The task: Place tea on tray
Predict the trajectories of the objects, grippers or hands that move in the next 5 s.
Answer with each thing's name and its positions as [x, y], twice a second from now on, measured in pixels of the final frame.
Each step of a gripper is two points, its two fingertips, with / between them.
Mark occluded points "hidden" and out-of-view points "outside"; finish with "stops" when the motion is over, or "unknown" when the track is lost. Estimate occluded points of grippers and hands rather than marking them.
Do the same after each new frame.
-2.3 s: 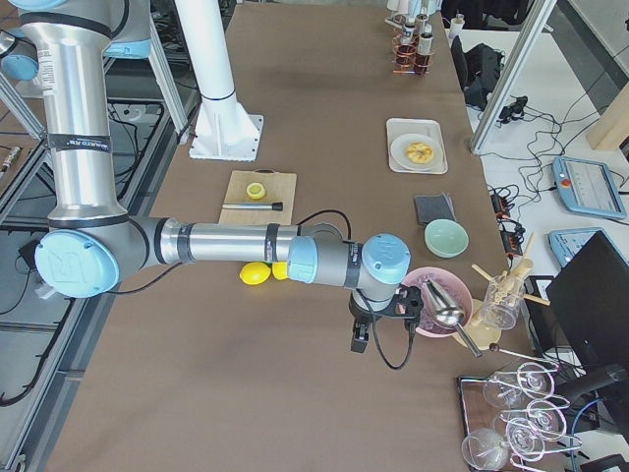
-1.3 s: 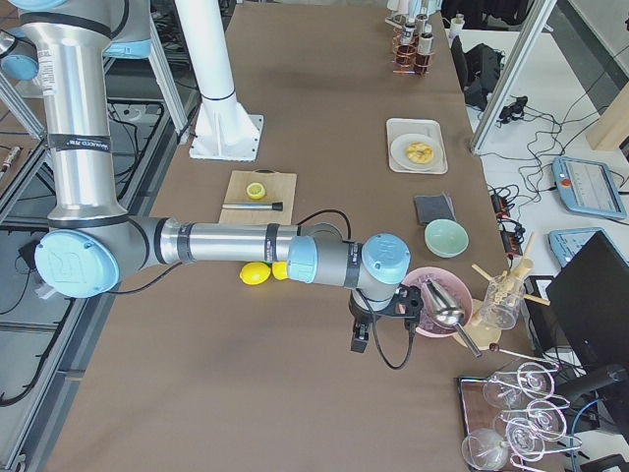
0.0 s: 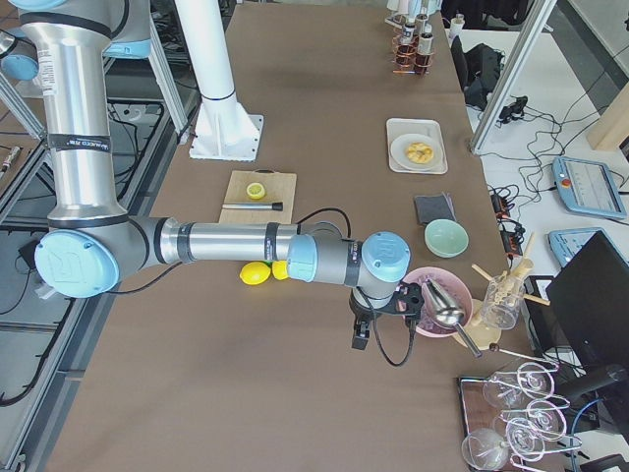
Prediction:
robot's left gripper: outside outside outside outside outside outside outside outside outside [379, 10]/[376, 18] [386, 11]/[383, 20]

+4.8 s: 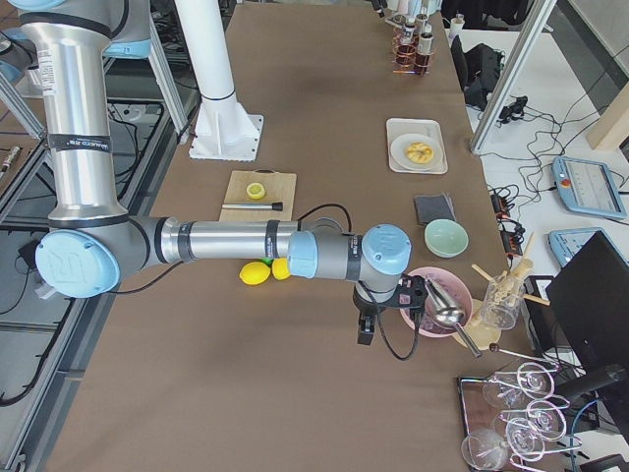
robot's left gripper: [383, 12]/[379, 20] [392, 11]/[389, 20] [402, 10]/[401, 20] [409, 12]/[408, 22] [410, 15]/[409, 25] [411, 19]/[410, 25] [411, 19]/[410, 26] [409, 21]/[408, 27] [409, 23]/[408, 27] [409, 20]/[409, 23] [409, 13]/[409, 16]

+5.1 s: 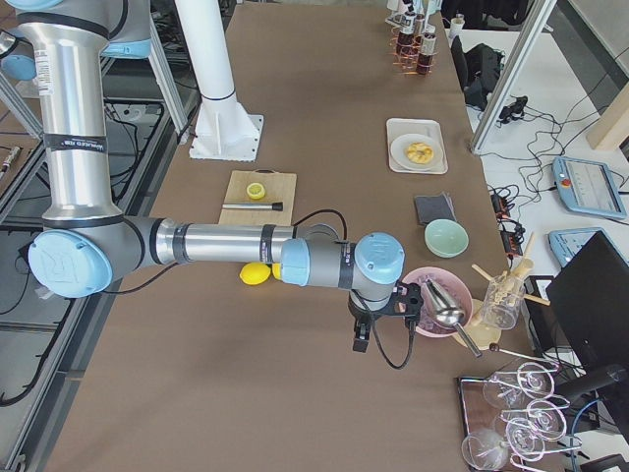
dark tea bottle with white cap: [406, 32] [407, 27] [409, 22] [409, 20] [404, 23] [400, 26] [391, 43] [376, 66] [360, 89] [353, 101] [350, 110]
robot's left gripper: [409, 12]/[408, 15] [409, 5]/[409, 8] outside/[411, 1] outside outside outside [391, 19]/[392, 22] [370, 48]/[372, 52] [353, 68]/[355, 72] [348, 82]/[350, 86] [346, 86]/[348, 90]

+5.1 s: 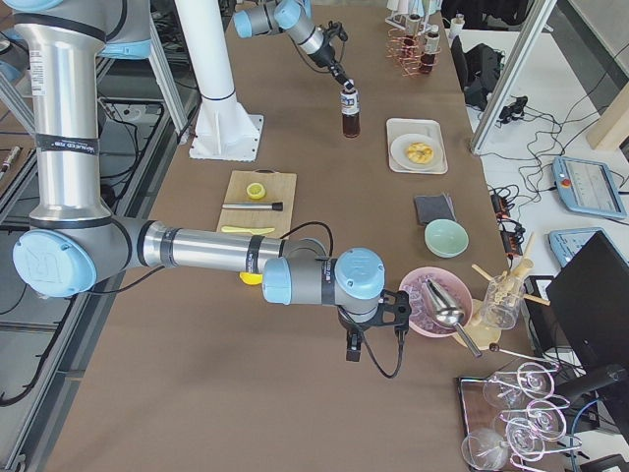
dark tea bottle with white cap: [350, 111] [349, 114] [348, 118] [348, 121] [347, 123] stops
robot's left gripper: [347, 86]/[348, 91] [346, 92]/[347, 97] [345, 96]/[346, 102] [345, 99]/[345, 105] [344, 103]/[345, 109] [342, 105]/[343, 110] [342, 105]/[343, 111] [342, 105]/[343, 112] [340, 101]/[342, 116] [340, 98]/[342, 113] [344, 88]/[345, 102]

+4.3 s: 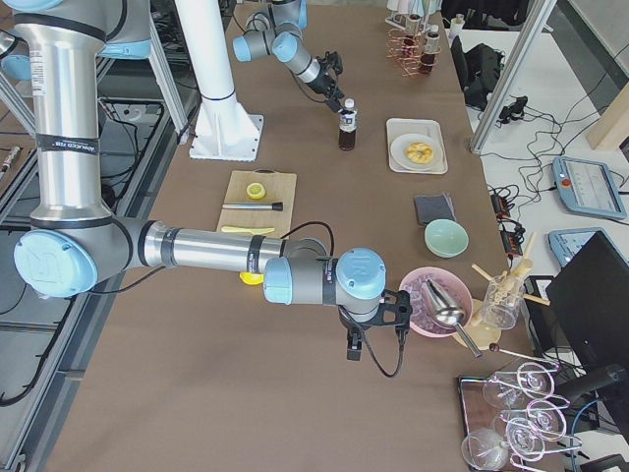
robot's left gripper: [340, 100]/[342, 115] [341, 93]/[342, 107] [354, 76]/[355, 90] [374, 51]/[374, 65] [384, 12]/[383, 26] outside outside outside outside outside outside
robot's right gripper: [357, 313]/[354, 350] [358, 312]/[355, 349] [359, 308]/[357, 344] [376, 261]/[375, 295] [383, 184]/[381, 212] [377, 127]/[373, 152] [359, 95]/[354, 117] [338, 82]/[334, 99] [343, 86]/[340, 102] [356, 91]/[353, 107] [352, 94]/[349, 109]

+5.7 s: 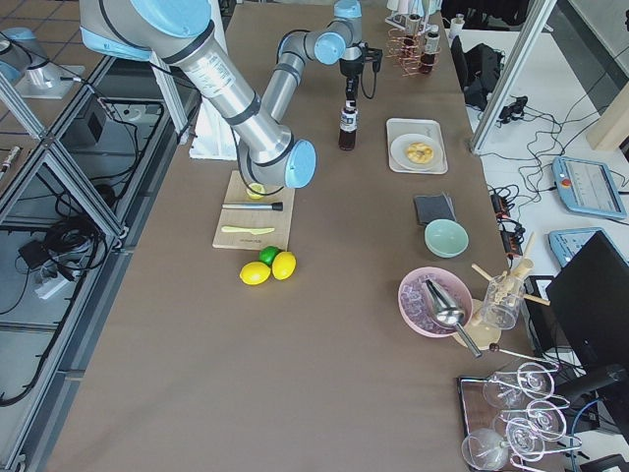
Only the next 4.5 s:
dark tea bottle with white cap: [348, 126] [348, 126] [348, 126] [352, 122] [359, 116] [366, 111] [384, 110] [403, 110] [413, 111] [416, 113]
robot's right gripper: [355, 100]/[354, 108] [354, 99]/[352, 110] [351, 99]/[349, 111] [351, 103]/[350, 109] [356, 96]/[355, 101] [370, 85]/[369, 90] [398, 81]/[397, 86] [414, 86]/[414, 92] [417, 87]/[418, 92] [419, 88]/[419, 94]

